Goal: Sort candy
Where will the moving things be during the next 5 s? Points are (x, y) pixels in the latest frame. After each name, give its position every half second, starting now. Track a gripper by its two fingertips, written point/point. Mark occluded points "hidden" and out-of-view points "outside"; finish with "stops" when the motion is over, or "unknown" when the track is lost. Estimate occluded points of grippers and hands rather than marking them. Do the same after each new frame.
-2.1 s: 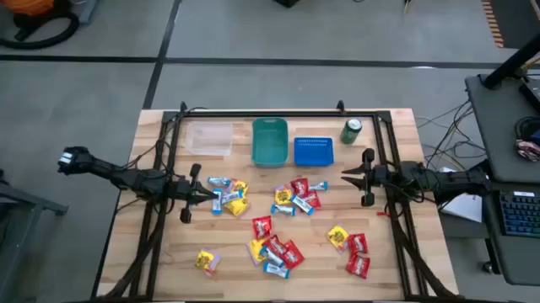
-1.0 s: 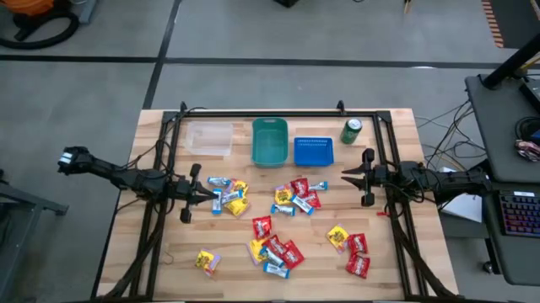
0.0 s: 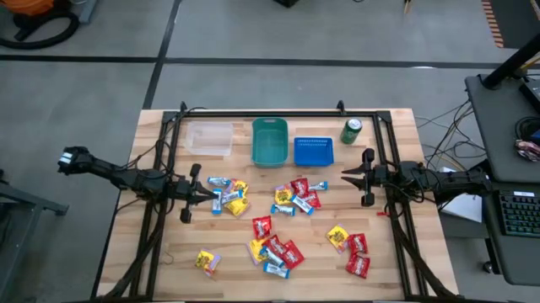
blue and white candy bar: (217, 201) (217, 201) (217, 201) hidden hidden hidden hidden hidden hidden (229, 181) (244, 157)
robot's left gripper: (218, 197)/(218, 197) (203, 178)/(203, 178) (207, 173)/(207, 173) (229, 187)/(229, 187) (221, 196)/(222, 197) (210, 197)/(217, 202) (212, 199)/(218, 203) (211, 204)/(212, 205) (211, 203)/(211, 203) (239, 197)/(239, 197) (239, 152)/(239, 152)
robot's right gripper: (340, 178)/(340, 175) (341, 170)/(341, 167) (341, 170)/(341, 168) (341, 170)/(341, 168) (341, 170)/(341, 168) (341, 171)/(341, 168) (341, 172)/(341, 170) (341, 172)/(341, 170) (341, 172)/(341, 170) (341, 172)/(341, 169) (342, 164)/(342, 162)

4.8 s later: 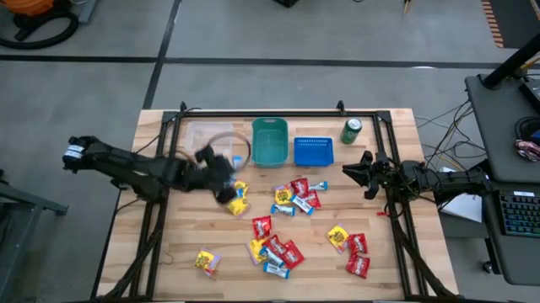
blue and white candy bar: (235, 167) (257, 143) (269, 138) (275, 147) stops
robot's left gripper: (233, 165)/(233, 165) (259, 143)/(259, 143) (266, 137)/(266, 138) (268, 137)/(271, 142) (269, 170)/(270, 174) (258, 201)/(259, 206) (252, 199)/(252, 204) (251, 195)/(252, 200) (251, 193)/(253, 198) (251, 191)/(252, 196) (246, 186)/(247, 190)
robot's right gripper: (341, 171)/(341, 169) (343, 161)/(344, 159) (343, 162)/(343, 160) (344, 160)/(345, 157) (336, 174)/(337, 172) (328, 183)/(331, 180) (319, 197)/(325, 192) (309, 202)/(316, 196) (310, 200)/(312, 198) (307, 195)/(307, 195) (303, 192)/(303, 192)

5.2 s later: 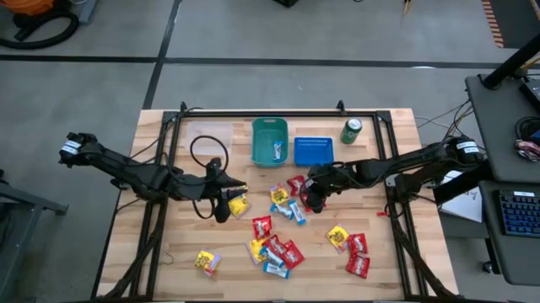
red candy packet: (311, 202) (311, 202) (311, 202) (312, 202) (314, 201) (311, 189) hidden (307, 149) (307, 153) hidden (310, 156)
robot's left gripper: (245, 185)/(247, 190) (246, 187)/(248, 192) (247, 187)/(248, 192) (247, 187)/(248, 192) (247, 187)/(248, 192) (246, 187)/(247, 192) (237, 193)/(239, 197) (232, 195)/(234, 199) (231, 195)/(233, 199) (220, 191)/(222, 199) (213, 187)/(216, 196)
robot's right gripper: (304, 192)/(304, 192) (312, 204)/(312, 202) (316, 210)/(316, 199) (317, 208)/(318, 203) (317, 205)/(317, 205) (309, 191)/(309, 191) (311, 153)/(311, 153) (311, 153)/(312, 150) (307, 154)/(309, 150) (303, 166)/(305, 161) (312, 167)/(314, 162)

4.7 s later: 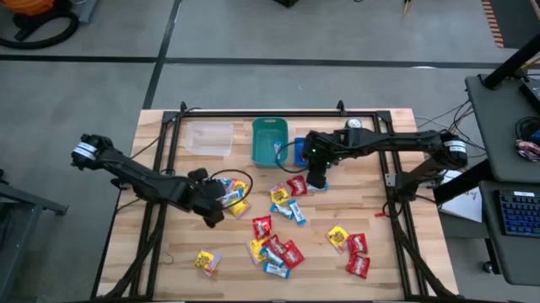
robot's left gripper: (216, 189)/(219, 198) (212, 185)/(214, 194) (209, 185)/(210, 192) (215, 184)/(216, 191) (214, 180)/(216, 187) (213, 180)/(214, 184) (215, 186)/(215, 186) (217, 183)/(217, 184) (213, 179)/(216, 189) (215, 180)/(217, 188) (216, 183)/(216, 184)

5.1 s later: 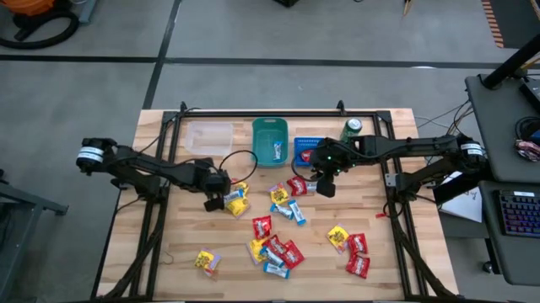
blue and white candy bar: hidden (219, 149) (215, 129) (222, 130) (246, 129) (265, 137) (268, 145) stops
robot's left gripper: (217, 184)/(217, 184) (216, 151)/(216, 151) (213, 132)/(213, 132) (215, 133)/(215, 133) (255, 129)/(255, 129) (265, 130)/(266, 131) (261, 126)/(264, 132) (261, 129)/(263, 135) (268, 145)/(269, 150) (270, 159)/(271, 164) (270, 171)/(270, 176)
robot's right gripper: (311, 178)/(312, 172) (311, 178)/(312, 173) (310, 166)/(310, 161) (310, 160)/(311, 155) (304, 157)/(306, 153) (304, 157)/(306, 153) (302, 173)/(304, 170) (327, 211)/(330, 210) (341, 228)/(345, 226) (339, 232)/(343, 229) (335, 232)/(342, 226)

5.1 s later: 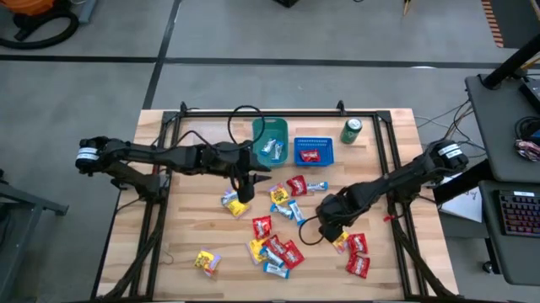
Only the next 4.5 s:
yellow candy packet: (339, 239) (341, 237) hidden (296, 181) (282, 173) (273, 169) (268, 166) (217, 125) (214, 129) (209, 131)
robot's left gripper: (270, 171)/(270, 177) (270, 171)/(270, 176) (269, 172)/(269, 177) (271, 179)/(272, 185) (273, 174)/(273, 187) (272, 170)/(273, 177) (266, 167)/(266, 167) (214, 133)/(214, 133) (214, 137)/(214, 137) (209, 135)/(209, 135)
robot's right gripper: (335, 233)/(342, 226) (330, 236)/(336, 229) (326, 223)/(326, 223) (299, 189)/(299, 189) (276, 174)/(276, 174) (271, 170)/(271, 169) (272, 166)/(276, 158) (282, 159)/(288, 148) (292, 140)/(295, 129) (294, 136)/(297, 126)

